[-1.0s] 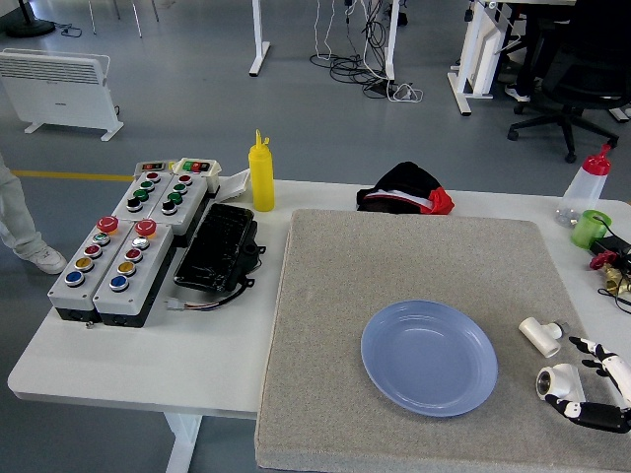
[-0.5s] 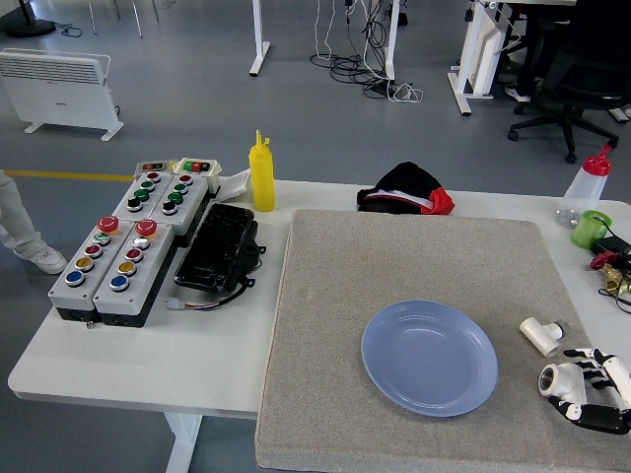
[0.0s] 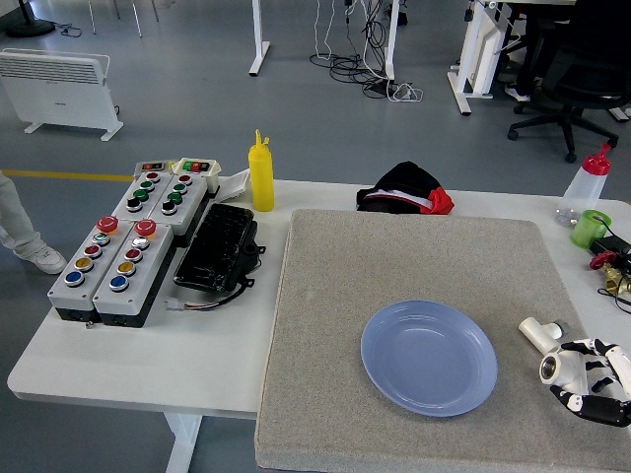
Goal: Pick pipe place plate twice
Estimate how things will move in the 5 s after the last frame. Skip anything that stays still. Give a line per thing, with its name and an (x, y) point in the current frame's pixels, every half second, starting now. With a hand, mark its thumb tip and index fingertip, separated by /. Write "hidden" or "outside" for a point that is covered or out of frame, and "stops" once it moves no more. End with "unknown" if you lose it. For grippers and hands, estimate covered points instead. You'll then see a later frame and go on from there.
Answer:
large white pipe tee with threaded socket: (565, 371) (488, 331) (449, 349) (437, 349) stops
slim white pipe tee with metal tip: (543, 335) (543, 335) (543, 335) (543, 335) (543, 335) (543, 335) (545, 332) (540, 318) (499, 298) (426, 333) (407, 357)
black and white robot hand: (552, 388)/(563, 346) (475, 349)/(485, 303) (441, 369)/(442, 314) (463, 334)/(482, 265) (507, 338)/(527, 280) (524, 343)/(543, 288) (532, 348)/(543, 300) (529, 334)/(529, 299) (491, 315)/(486, 280) (424, 352)/(409, 317) (410, 374)/(391, 313)

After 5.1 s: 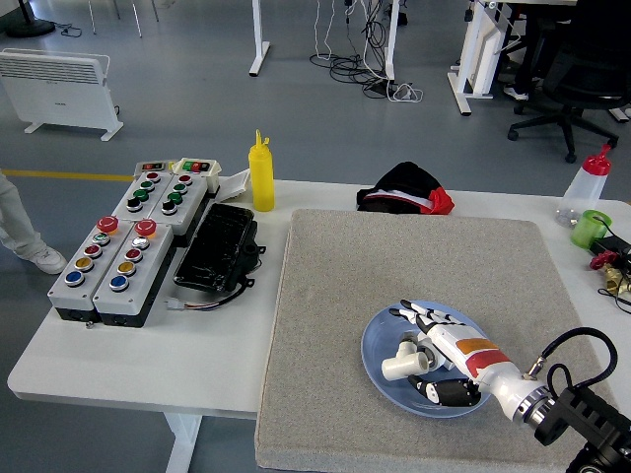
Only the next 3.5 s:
black and white robot hand: (410, 377)/(390, 310) (412, 365)/(406, 283) (467, 319)/(460, 255) (555, 269)/(534, 240) (600, 298)/(566, 247) (602, 312)/(566, 254) (614, 316)/(580, 258) (629, 320)/(599, 263)

